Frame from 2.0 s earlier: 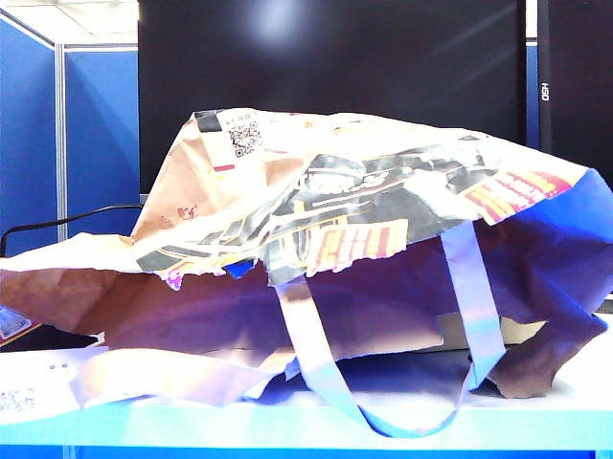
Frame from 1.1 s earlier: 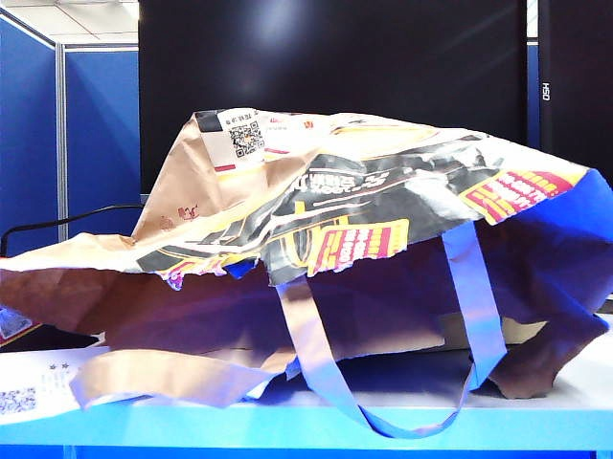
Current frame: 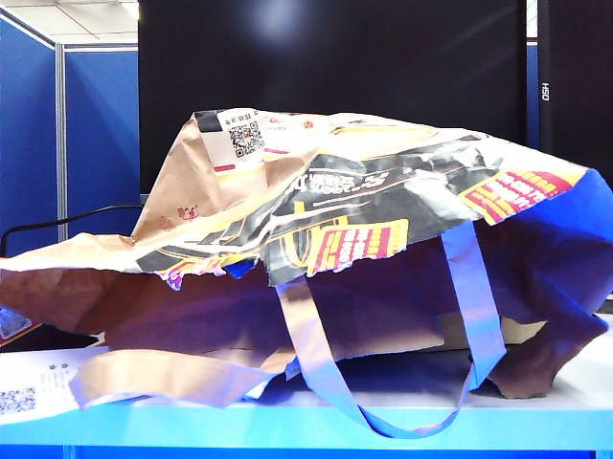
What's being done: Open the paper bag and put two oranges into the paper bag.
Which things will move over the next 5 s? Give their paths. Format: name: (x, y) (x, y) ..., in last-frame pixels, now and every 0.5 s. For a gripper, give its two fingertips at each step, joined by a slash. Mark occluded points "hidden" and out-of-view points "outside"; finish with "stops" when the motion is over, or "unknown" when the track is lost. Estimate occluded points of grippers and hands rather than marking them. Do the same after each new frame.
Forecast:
right gripper: outside outside outside outside outside (562, 33)/(611, 163) (522, 102)/(567, 240) (525, 107)/(572, 244) (527, 81)/(573, 218) (563, 98)/(589, 136) (579, 55)/(582, 91)

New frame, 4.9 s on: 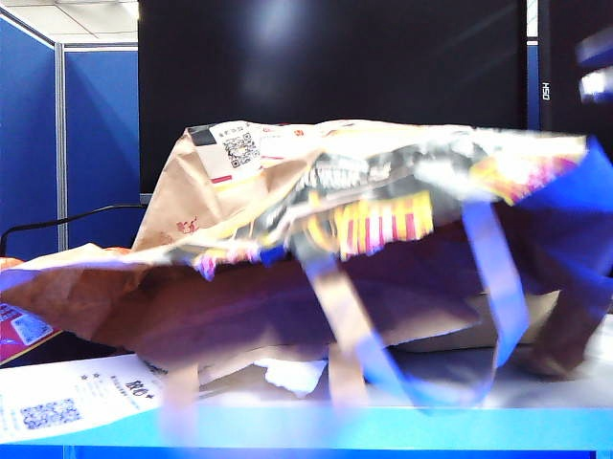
brown printed paper bag: (312, 251) (307, 250) (310, 250) (310, 251) (310, 251) (310, 245) (306, 223) (317, 158) (347, 103) (378, 61) (352, 79)
right gripper: (579, 55)/(582, 91) outside (397, 105)/(436, 117) (457, 156)/(493, 155) (454, 199)/(498, 198) (419, 197)/(454, 201) (411, 161)/(429, 164) outside outside outside outside

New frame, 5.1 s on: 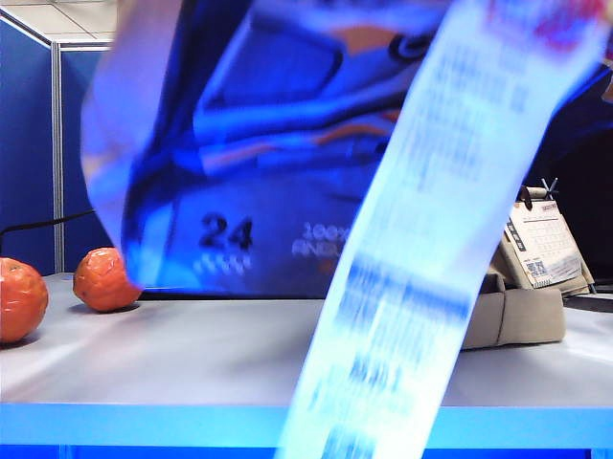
brown printed paper bag: (343, 86) (322, 120) (318, 132) (321, 140) (318, 141) (329, 166) (349, 234) (343, 263) (343, 263) (343, 263) (318, 234)
beige fabric tray: (467, 312) (468, 292) (472, 306) (473, 315) (473, 315) (473, 315) (473, 315) hidden hidden hidden (473, 315)
right gripper: outside outside outside outside outside outside outside outside (531, 122)/(611, 161) (473, 208)/(593, 263) (490, 178)/(521, 178)

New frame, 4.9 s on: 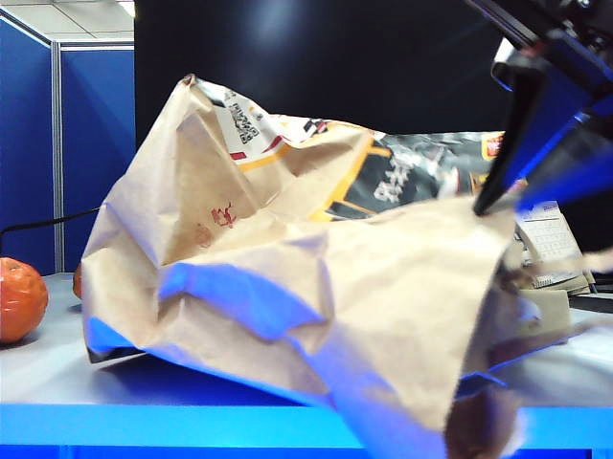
brown printed paper bag: (308, 254) (348, 169) (485, 113) (452, 129) (328, 133) (260, 177) (249, 182) (254, 183) (278, 186) (364, 243) (386, 259)
right gripper: (477, 212)/(512, 212) (530, 66)/(547, 69) outside outside outside outside outside outside outside outside outside
left gripper: outside outside outside outside outside outside outside outside outside (23, 226)/(0, 229) (18, 256)/(0, 259)

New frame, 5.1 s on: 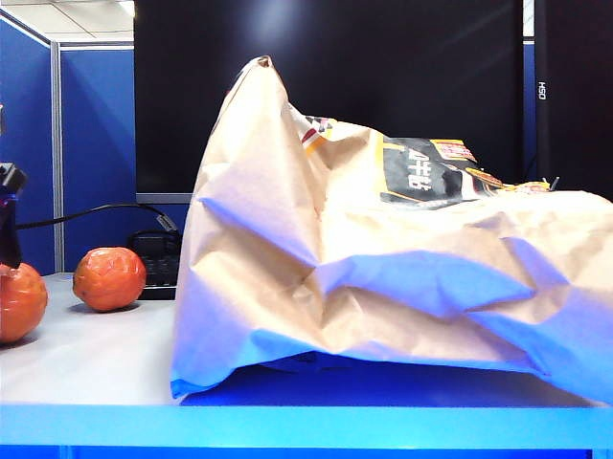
brown printed paper bag: (385, 258) (385, 258) (385, 258) (381, 256) (399, 184) (407, 153) (406, 129) (324, 184) (208, 206) (192, 200) (173, 195)
orange: (109, 279) (109, 279) (109, 279) (109, 279) (109, 279) (109, 279) (109, 279) (109, 279) (48, 277) (66, 280) (74, 277)
right gripper: outside outside (579, 191)/(611, 249) (577, 190)/(598, 212) (565, 103)/(582, 115) outside outside (347, 62)/(362, 59) (263, 44)/(276, 39) (197, 45)/(207, 41) (69, 54)/(80, 54)

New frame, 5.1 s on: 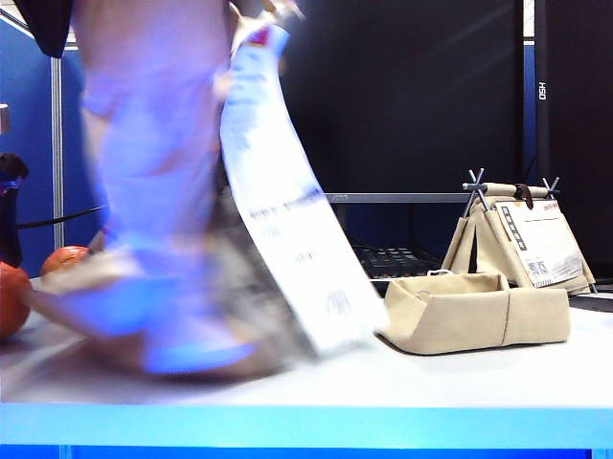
right gripper: (50, 55)/(61, 55) (52, 55)/(64, 55) (54, 55)/(67, 55) (57, 55)/(70, 56) (60, 57)/(73, 58) (64, 59)/(76, 60) (64, 58)/(77, 59) (59, 53)/(72, 54) (50, 44)/(62, 45) (51, 44)/(64, 46) (56, 46)/(68, 48)
left gripper: (16, 268)/(0, 272) (20, 283)/(0, 283) (24, 298)/(0, 295) (26, 307)/(0, 301) outside outside outside outside outside outside outside

